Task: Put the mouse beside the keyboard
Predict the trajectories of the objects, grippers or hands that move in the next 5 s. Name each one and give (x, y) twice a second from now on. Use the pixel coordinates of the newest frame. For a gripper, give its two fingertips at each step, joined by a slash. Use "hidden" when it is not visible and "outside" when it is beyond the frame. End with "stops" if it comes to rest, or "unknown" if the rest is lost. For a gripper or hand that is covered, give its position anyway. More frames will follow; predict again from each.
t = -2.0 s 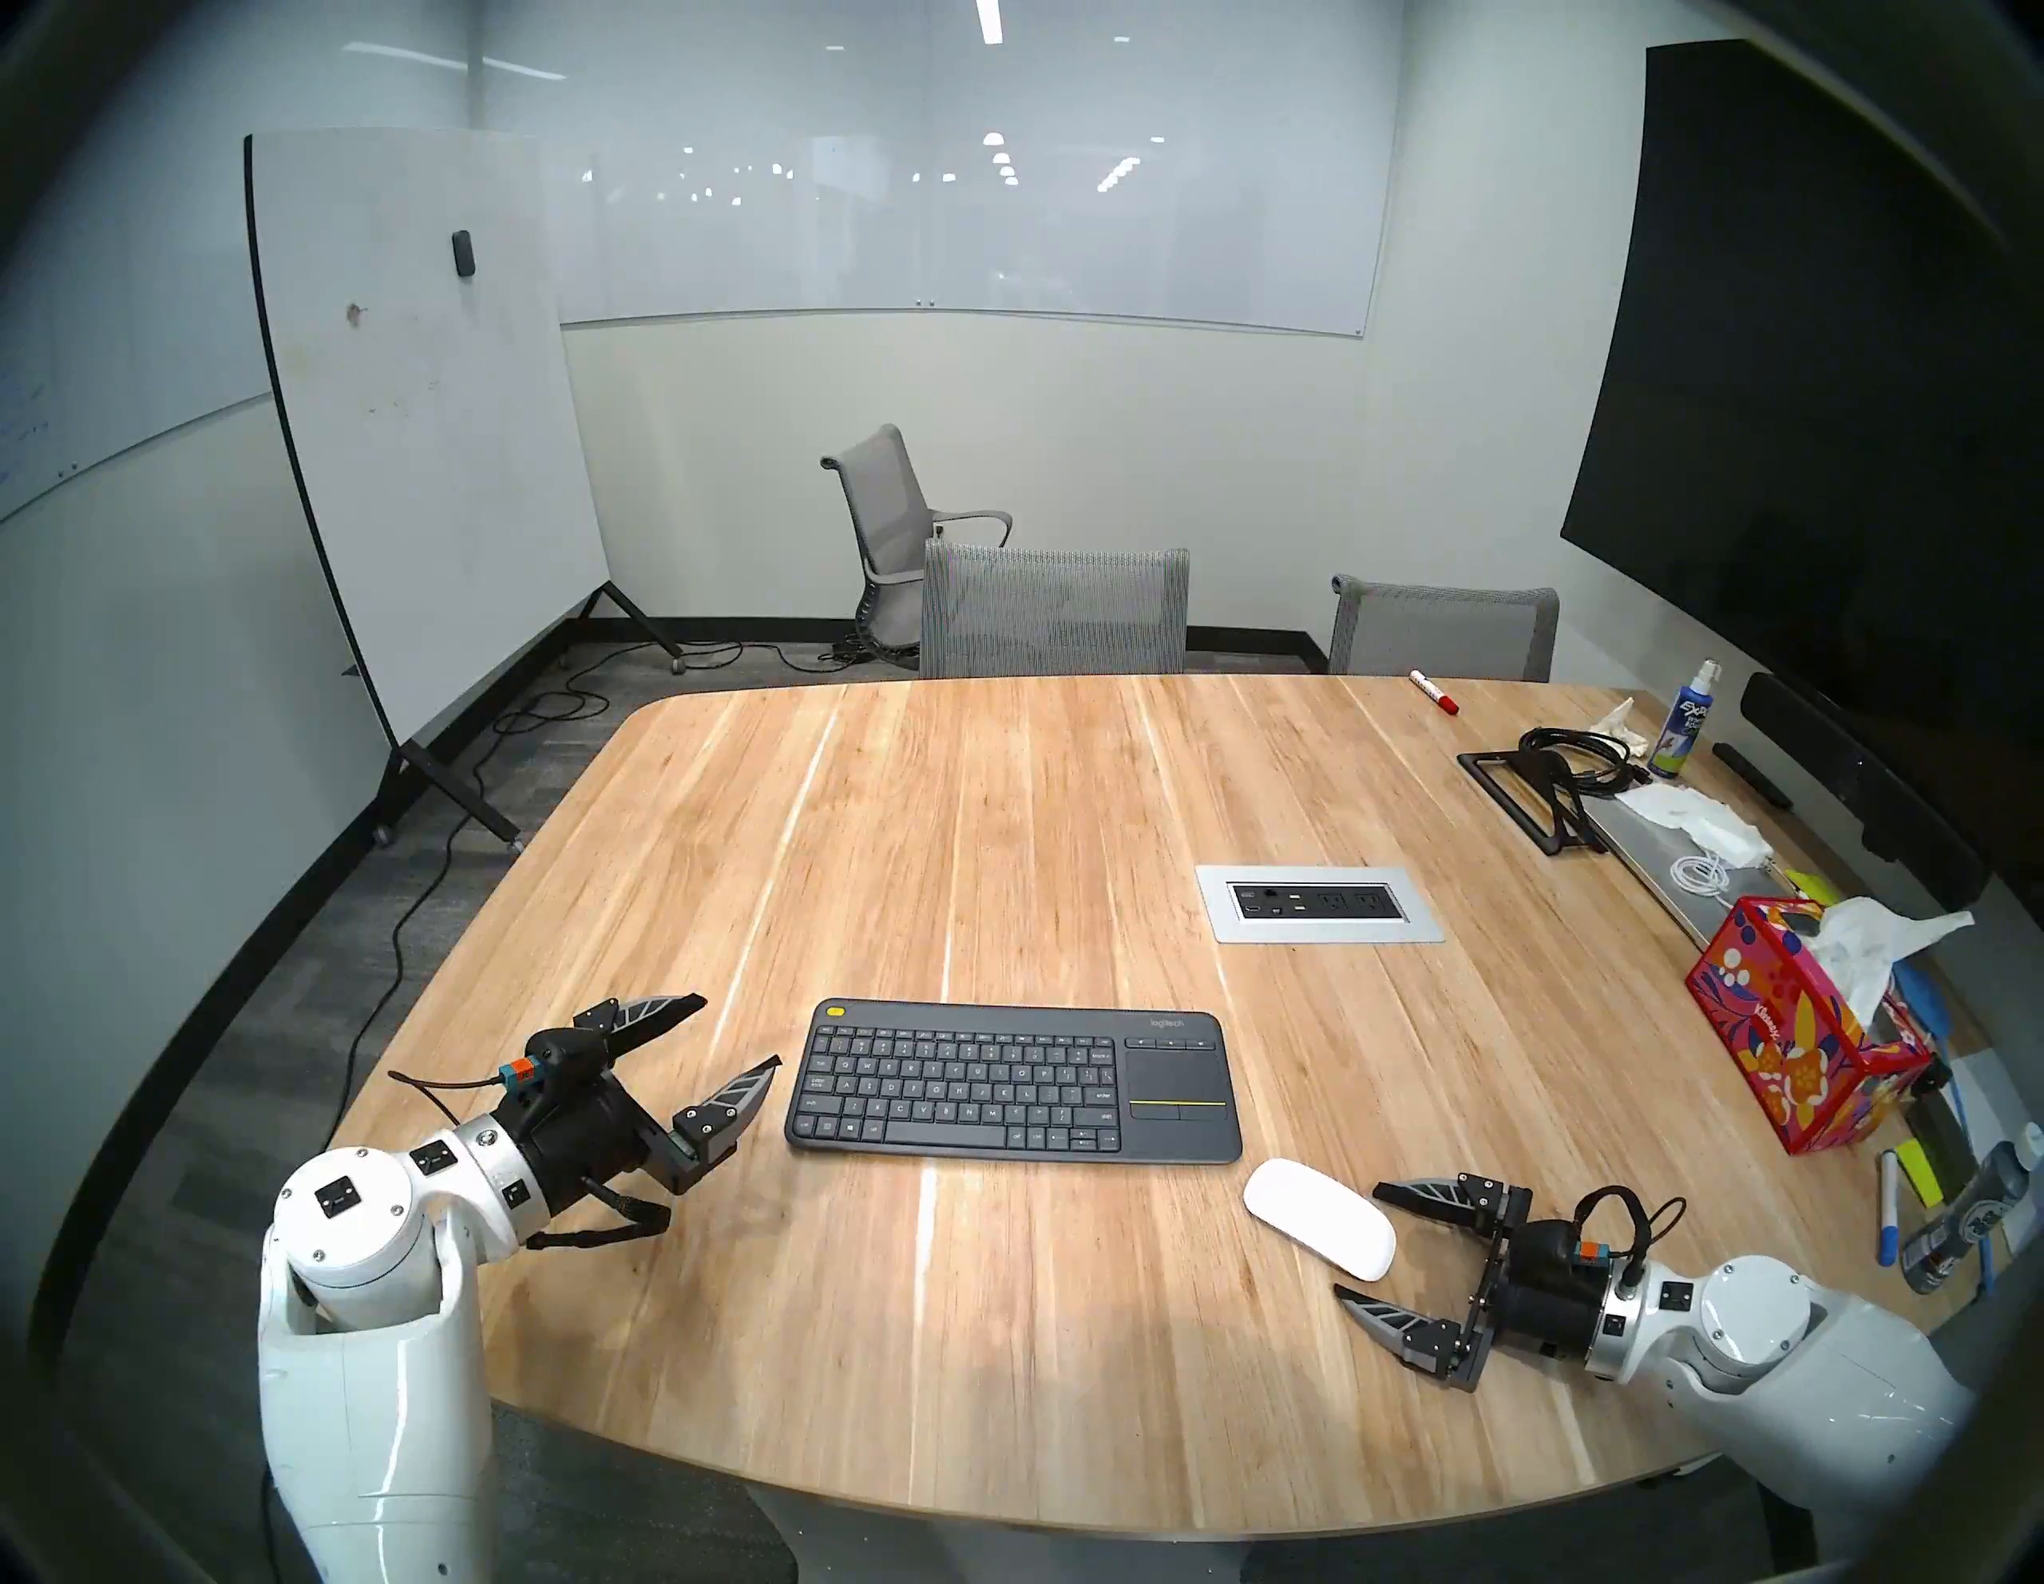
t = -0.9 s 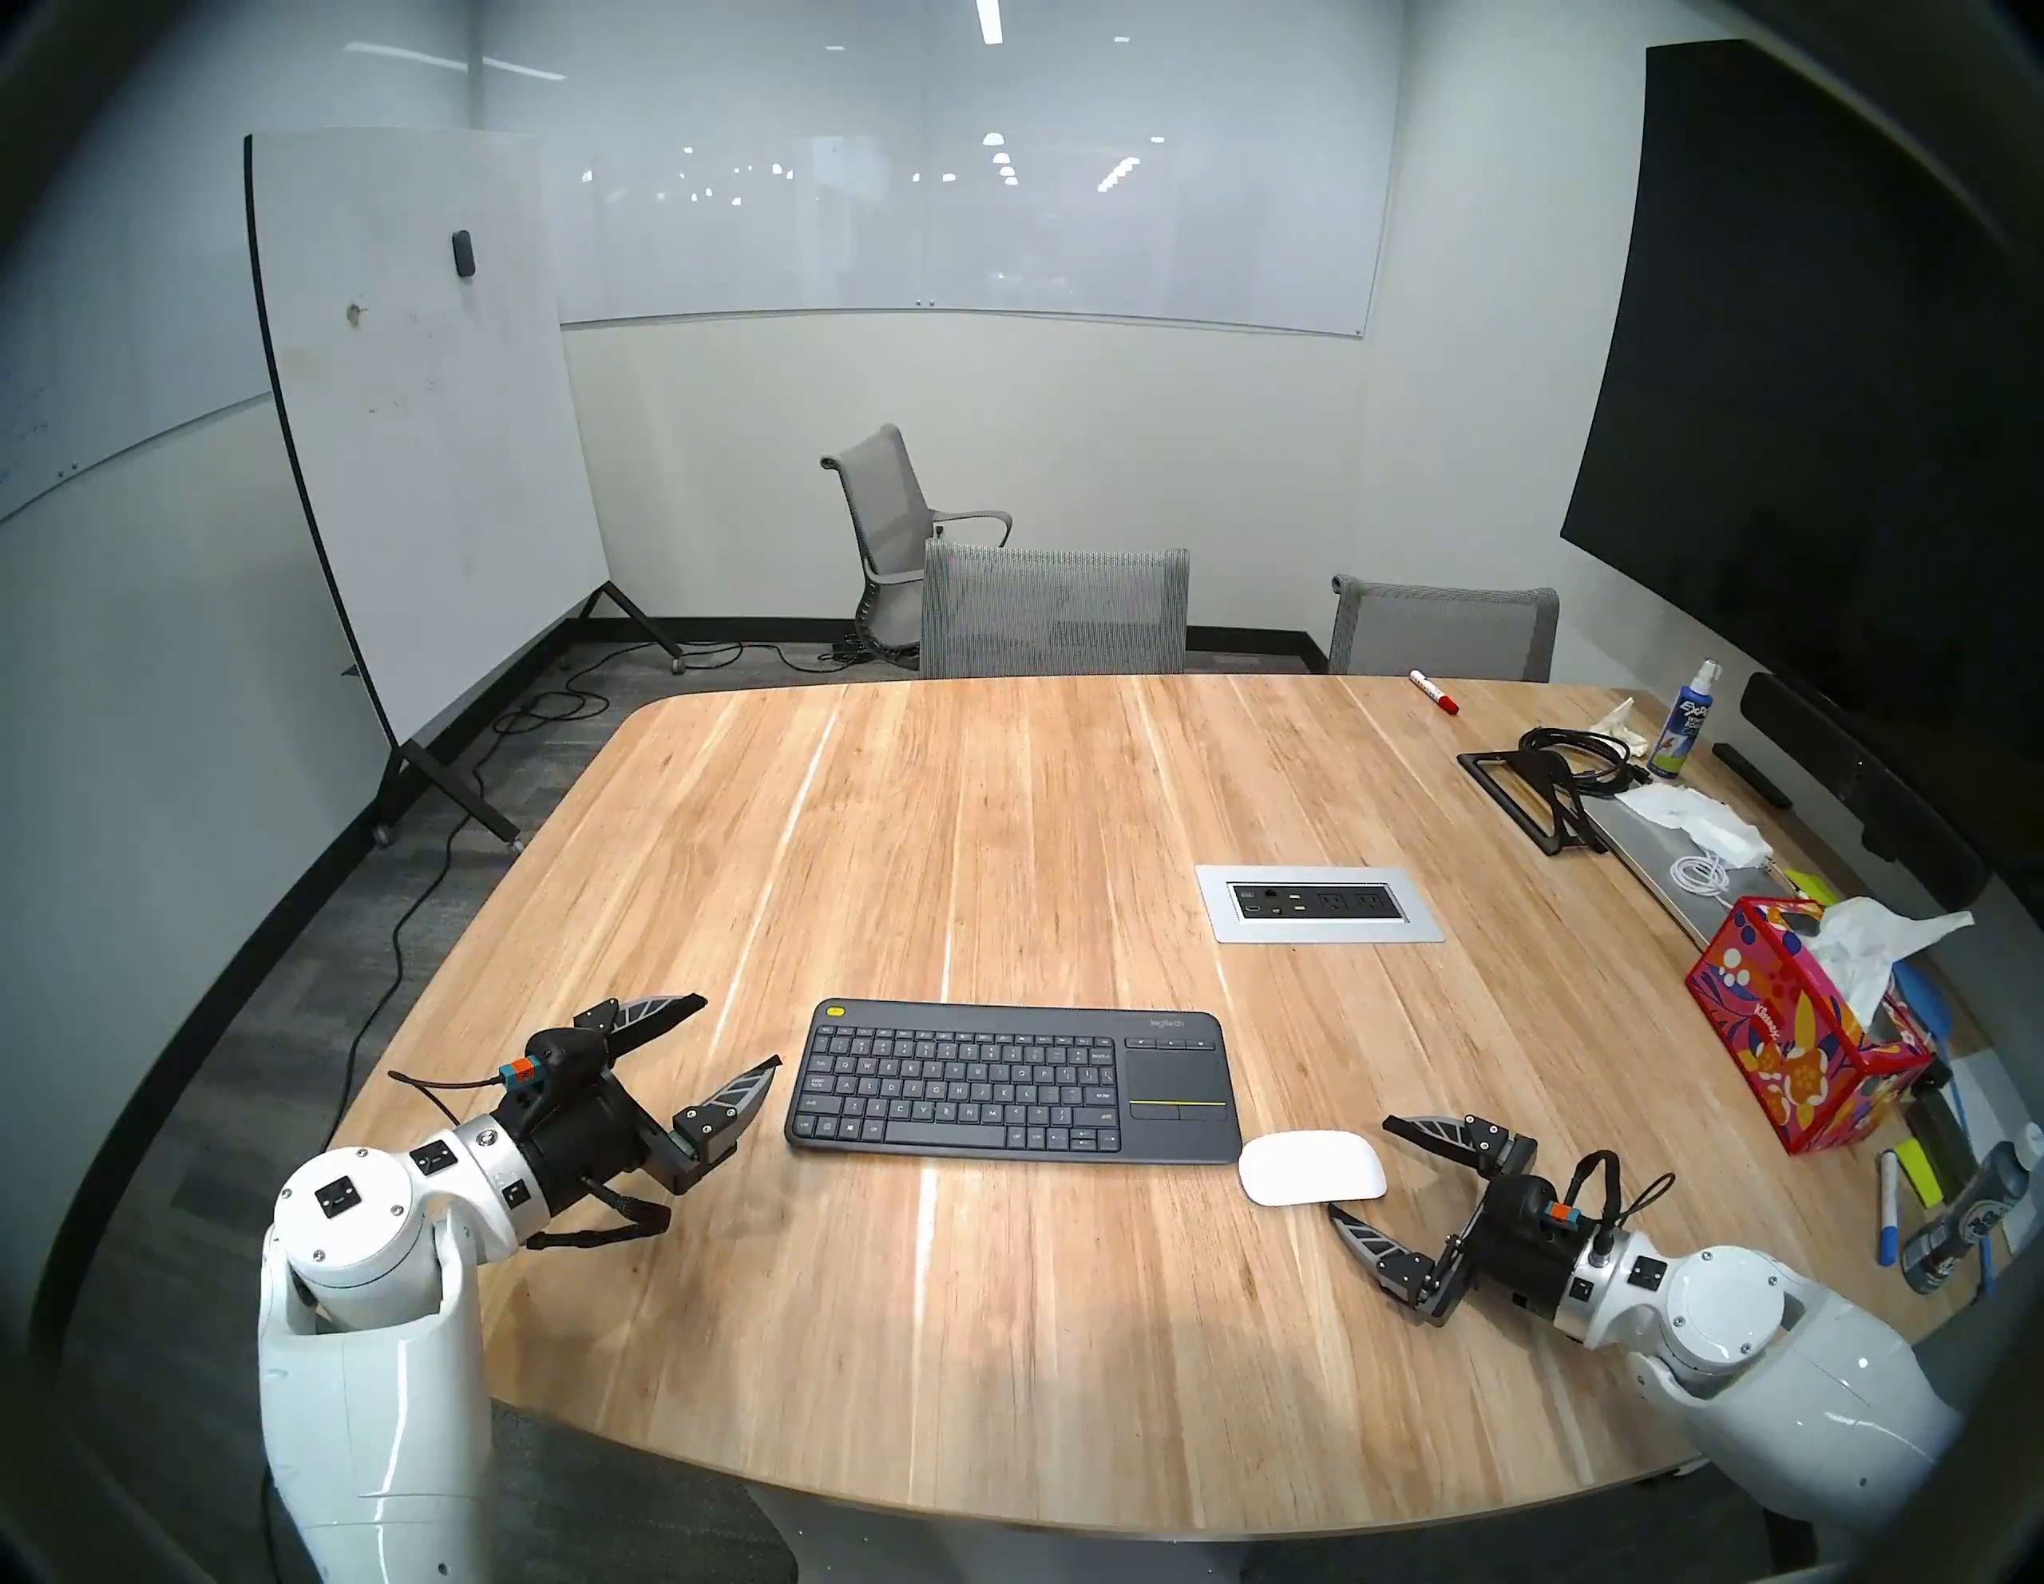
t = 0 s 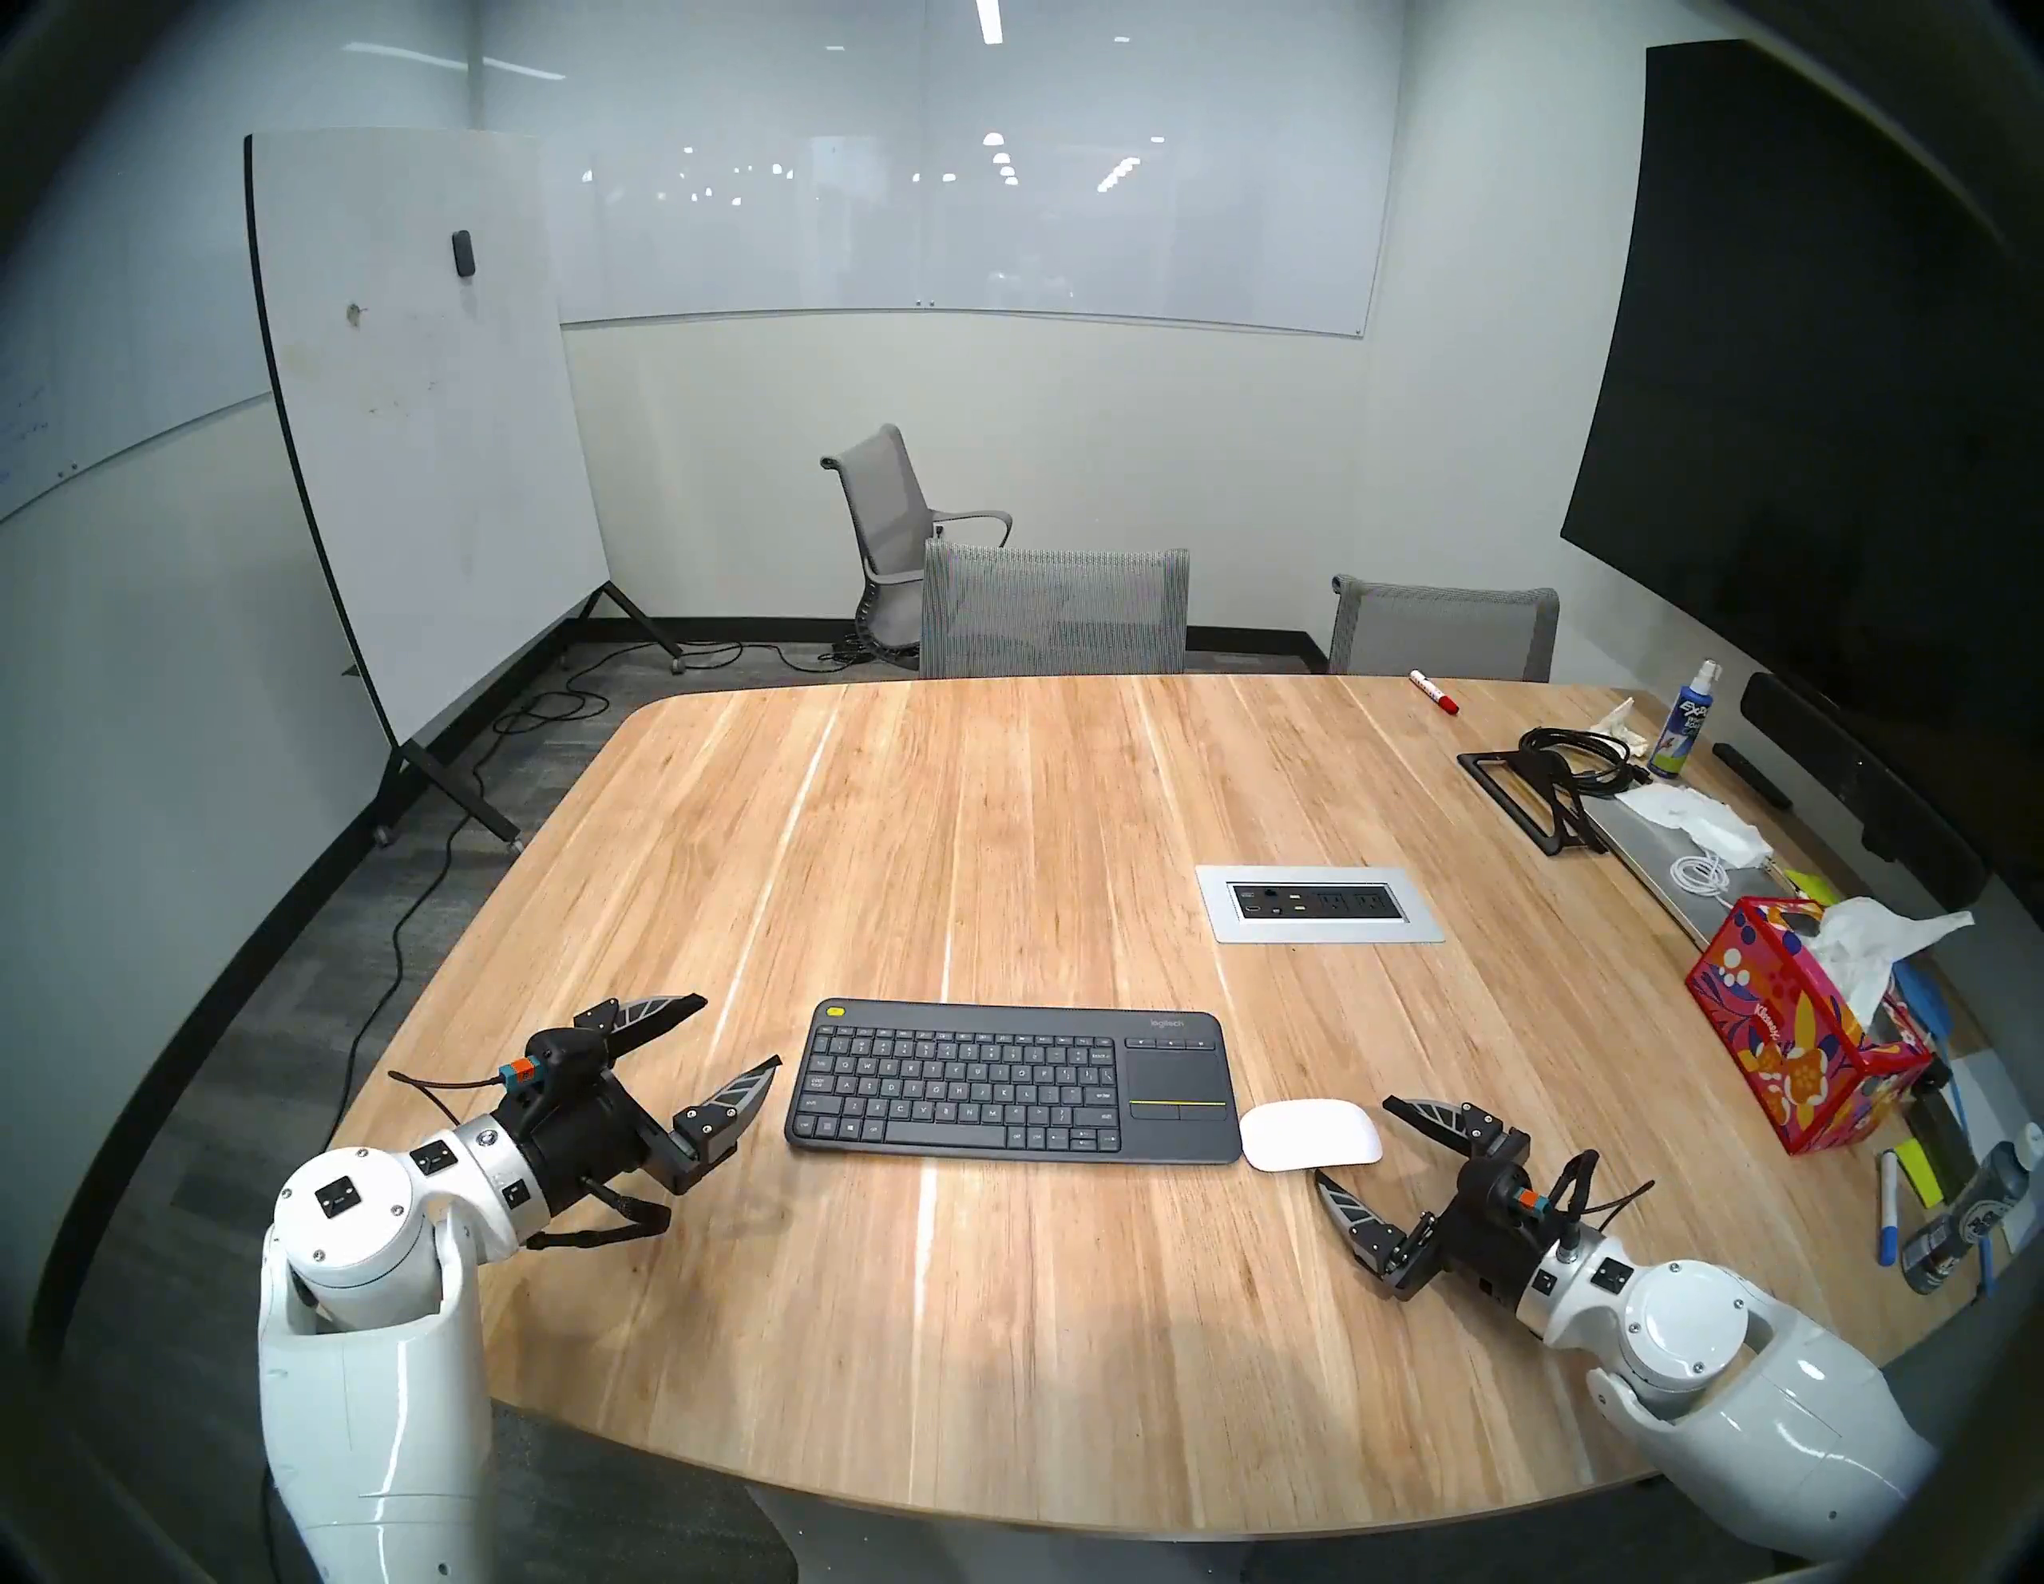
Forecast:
white computer mouse: (1309, 1134) (1309, 1131) (1299, 1117) (1284, 1102) stops
robot's right gripper: (1381, 1104)/(1317, 1170) (1409, 1098)/(1342, 1160) (1409, 1082)/(1338, 1135) (1390, 1063)/(1317, 1113) (1386, 1058)/(1311, 1107) (1417, 1079)/(1340, 1128) (1472, 1062)/(1384, 1103) (1437, 1047)/(1347, 1073) (1372, 1066)/(1289, 1089) (1351, 1046)/(1271, 1052) (1324, 1036)/(1240, 1045)

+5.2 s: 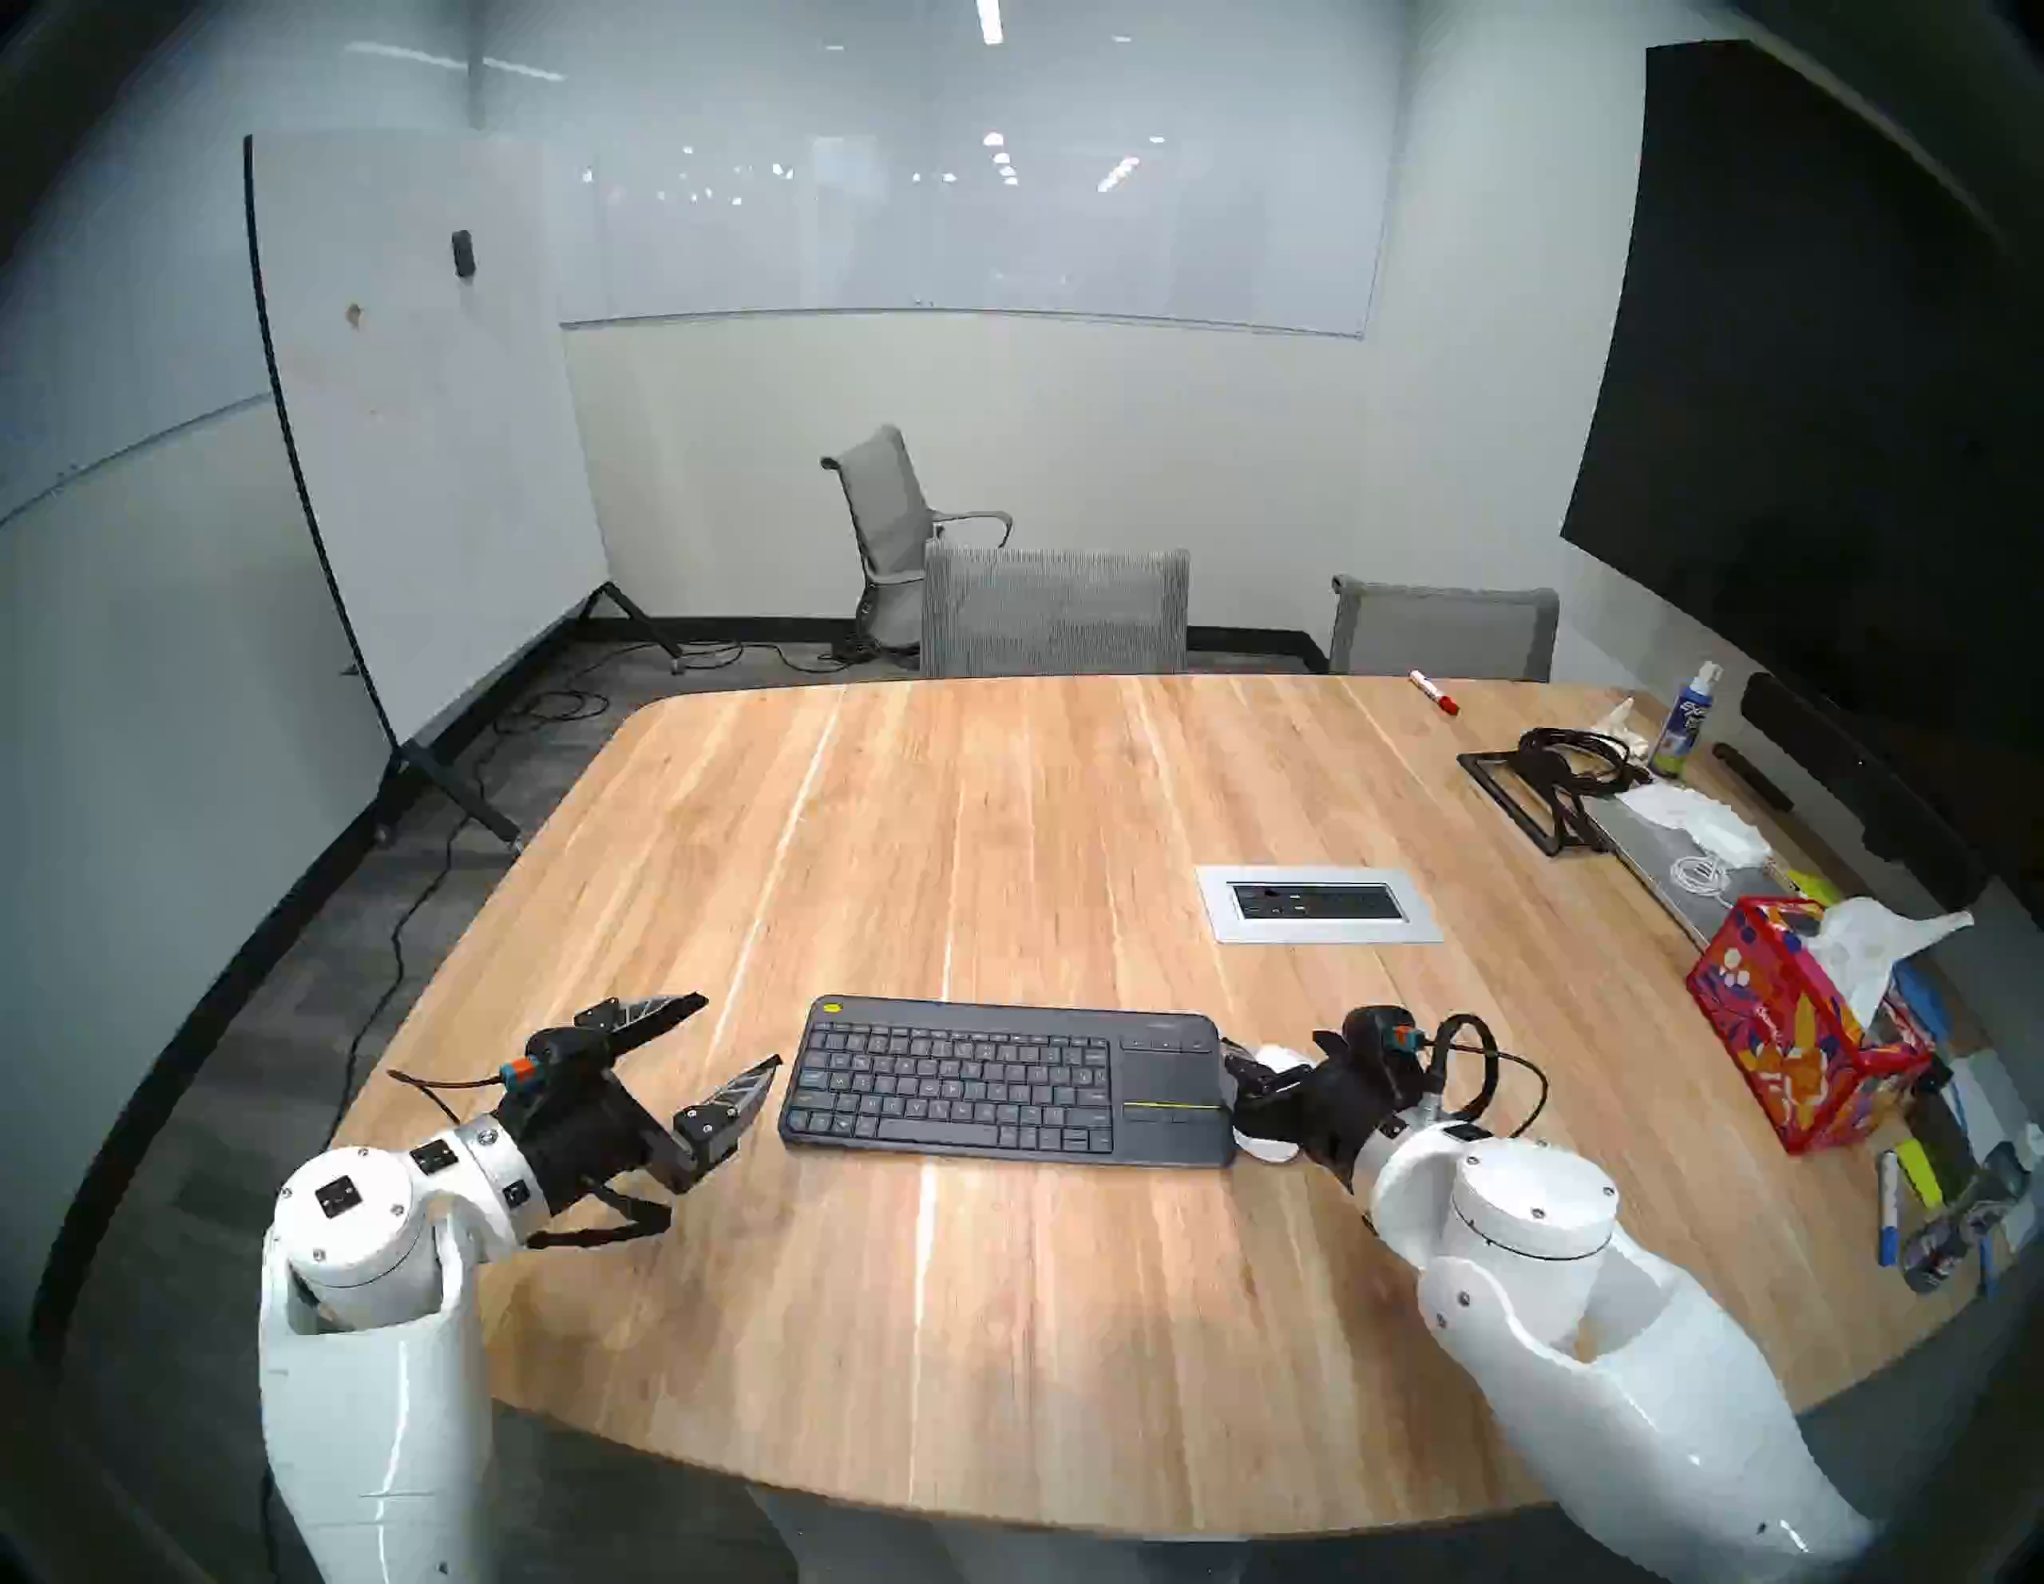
robot's right gripper: (1308, 1036)/(1222, 1044) (1286, 1038)/(1196, 1028) (1307, 1024)/(1214, 1009) (1324, 1059)/(1230, 1045) (1333, 1069)/(1240, 1052) (1329, 1094)/(1240, 1073) (1311, 1095)/(1224, 1074) stops

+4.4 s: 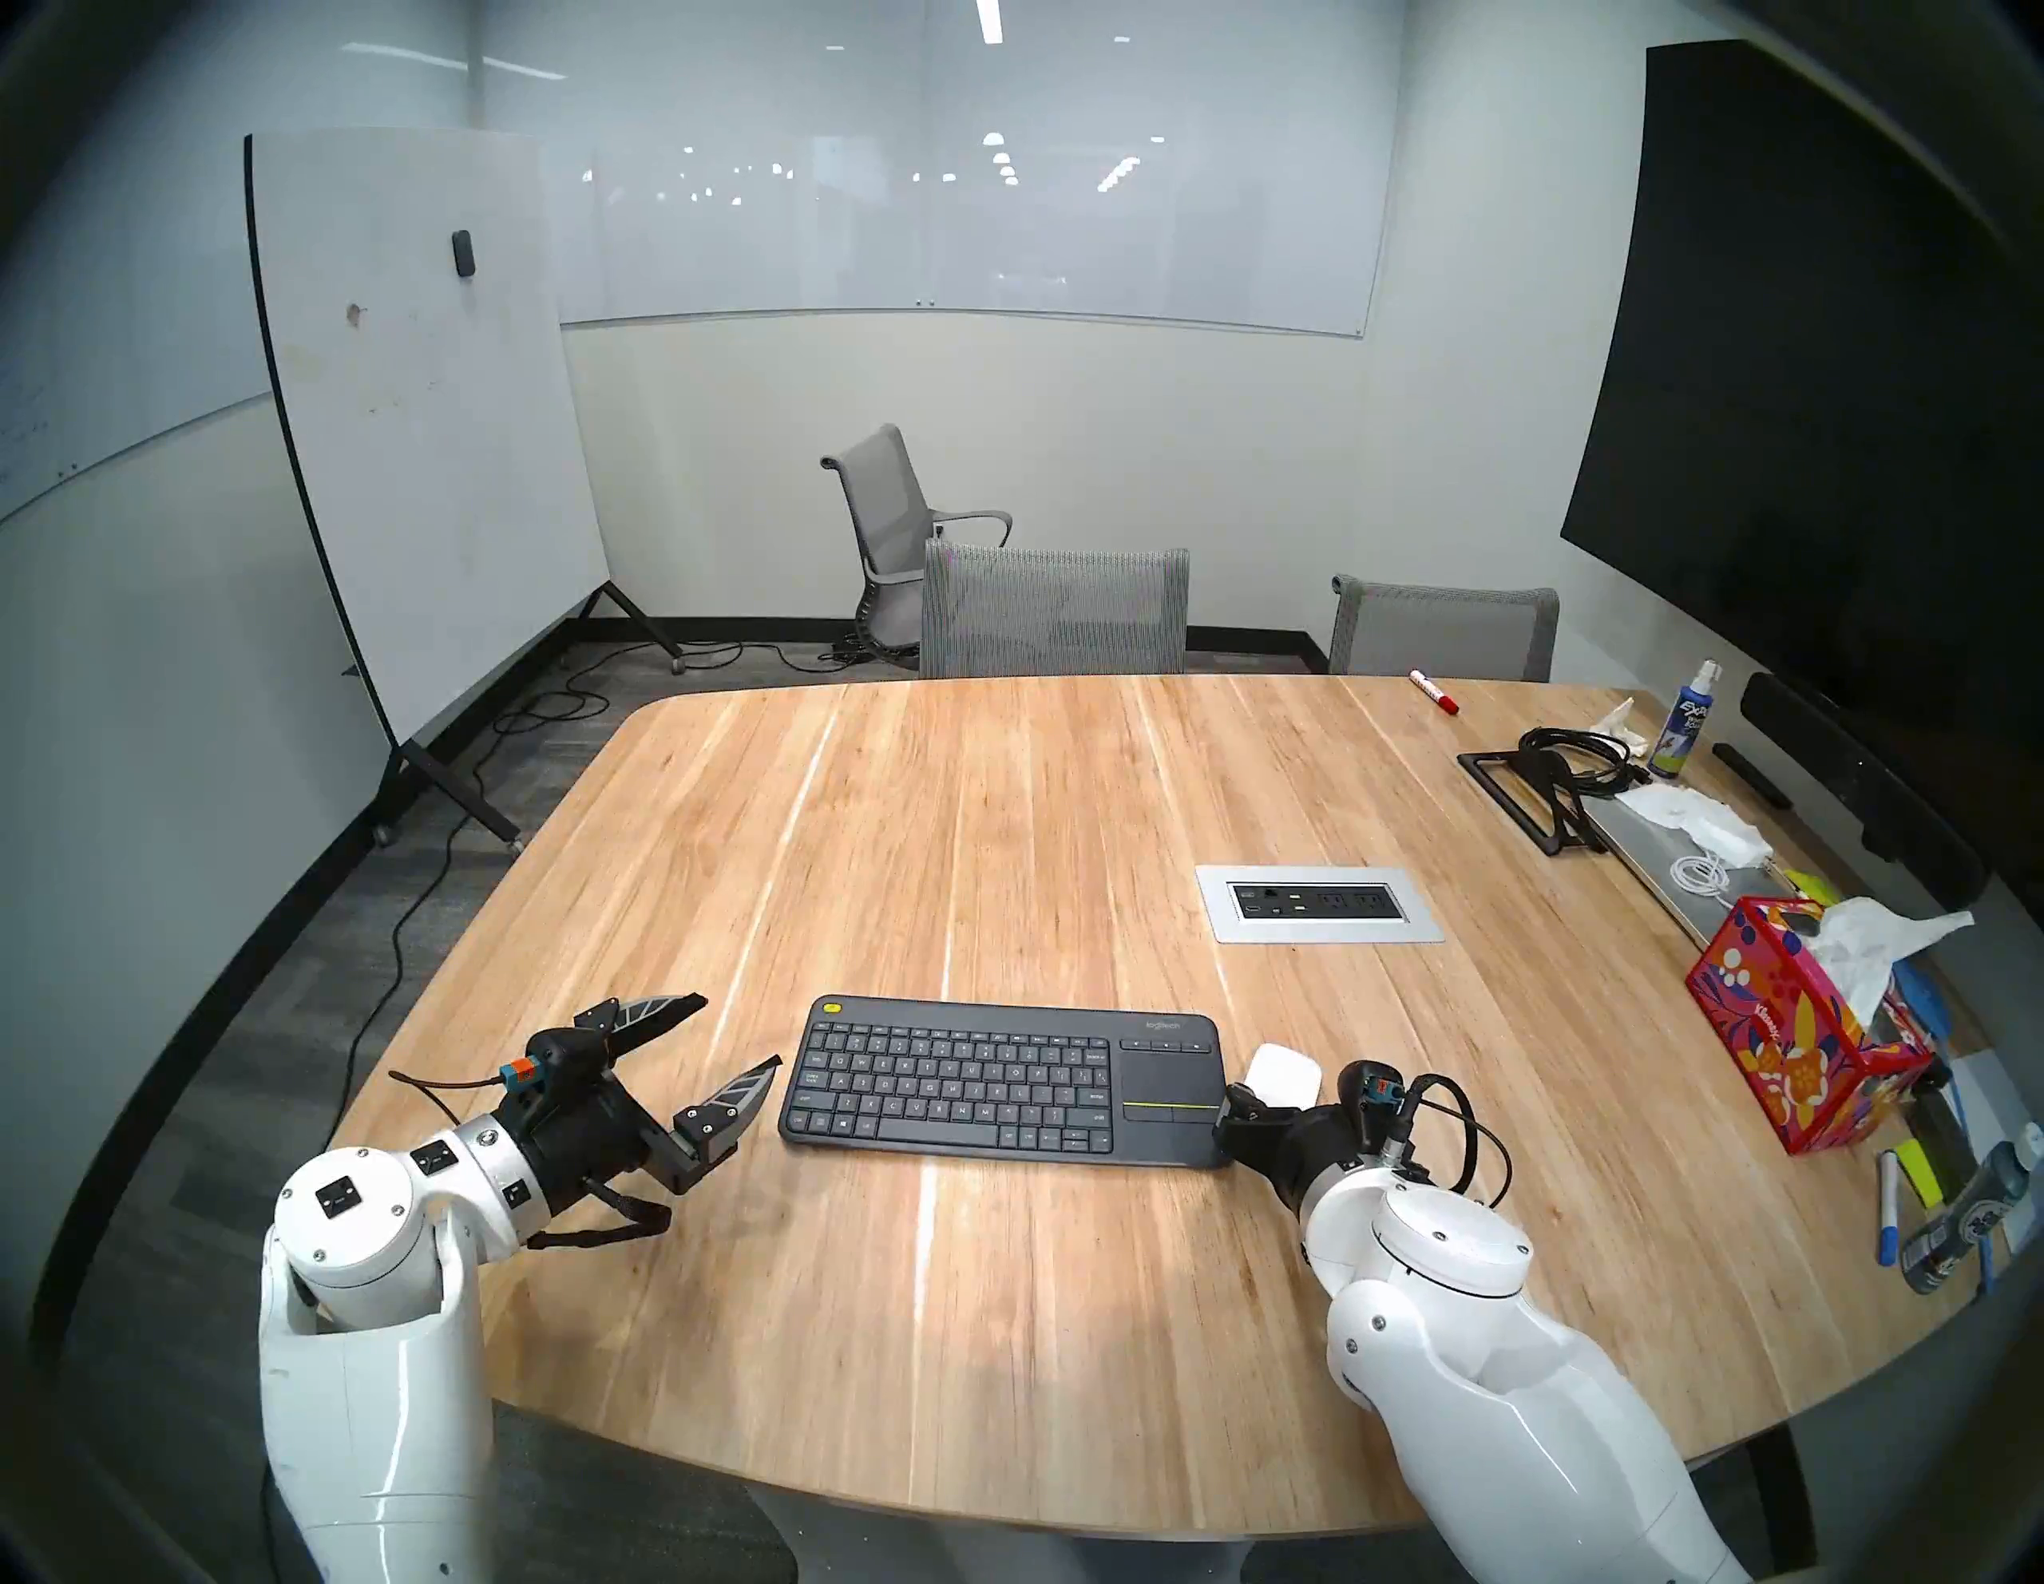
white computer mouse: (1277, 1102) (1277, 1099) (1277, 1097) (1273, 1094) (1279, 1107) (1291, 1118) (1293, 1124) (1295, 1124) (1298, 1124) (1290, 1140) (1316, 1166)
robot's right gripper: (1322, 1110)/(1235, 1088) (1317, 1106)/(1230, 1085) (1296, 1095)/(1256, 1084) (1285, 1072)/(1271, 1068) (1341, 1115)/(1251, 1095) (1355, 1115)/(1265, 1095) (1338, 1105)/(1248, 1087) (1340, 1105)/(1251, 1083) (1322, 1096)/(1279, 1084) (1304, 1110)/(1260, 1100) (1327, 1131)/(1285, 1126)

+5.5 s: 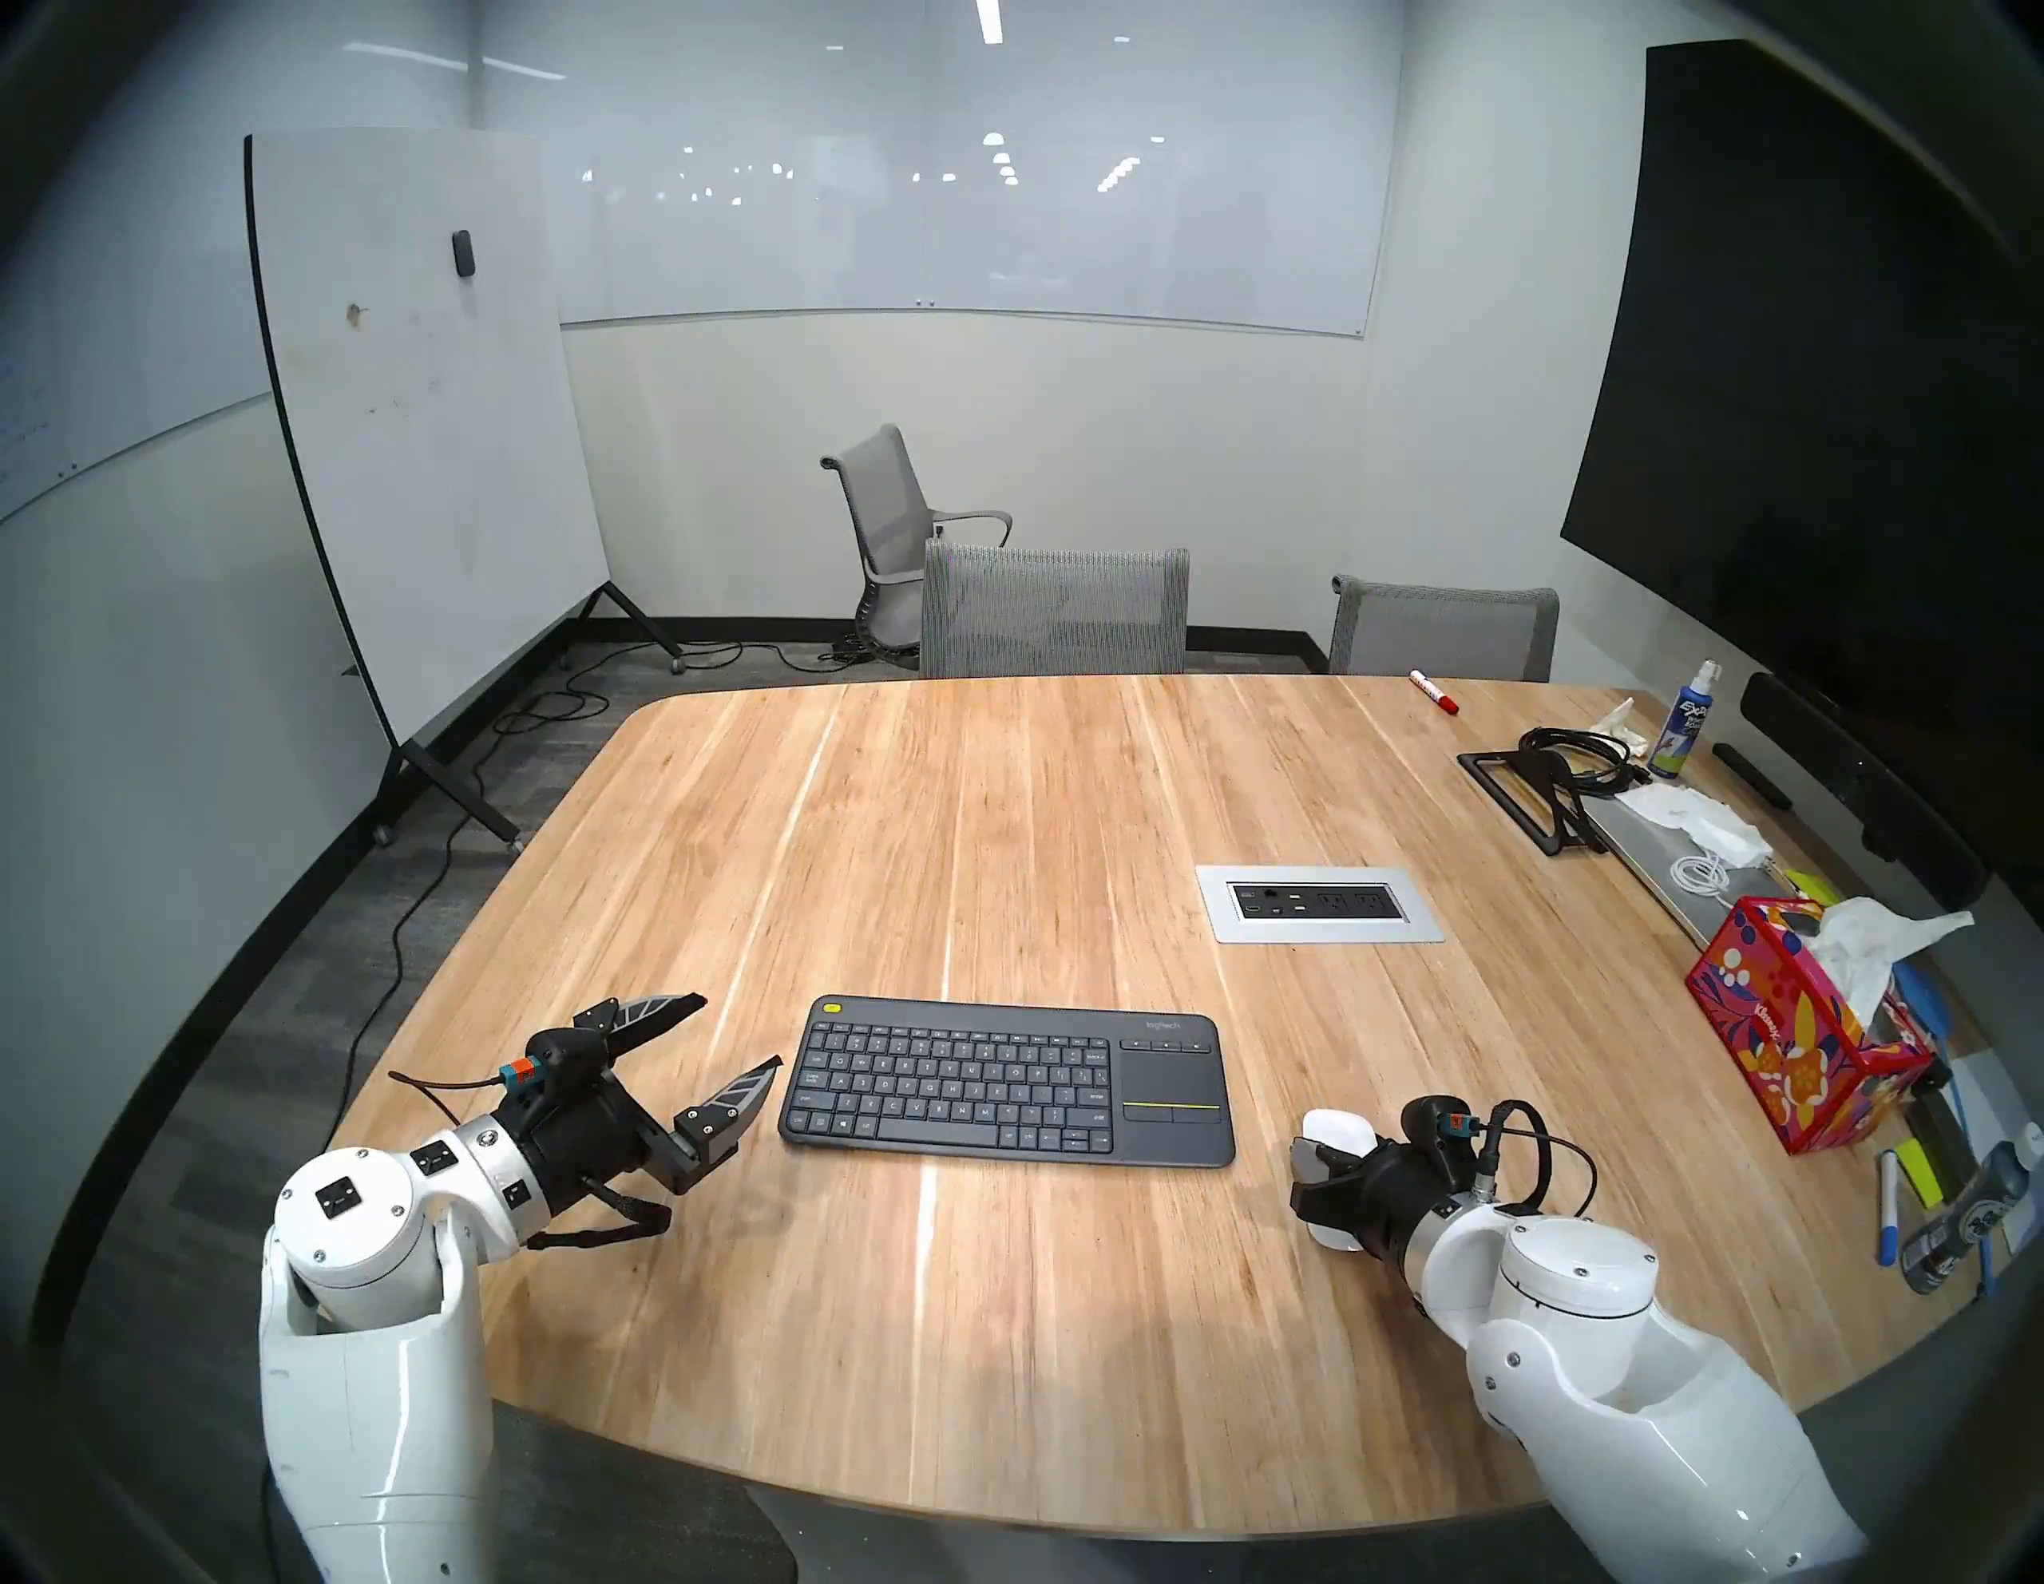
robot's right gripper: (1346, 1139)/(1304, 1139) (1347, 1119)/(1305, 1120) (1328, 1126)/(1286, 1128) (1324, 1126)/(1285, 1128) (1346, 1122)/(1264, 1128) (1354, 1112)/(1269, 1117) (1355, 1114)/(1267, 1124) (1390, 1073)/(1293, 1092) (1379, 1132)/(1277, 1171) (1420, 1115)/(1313, 1164) (1441, 1120)/(1329, 1175)

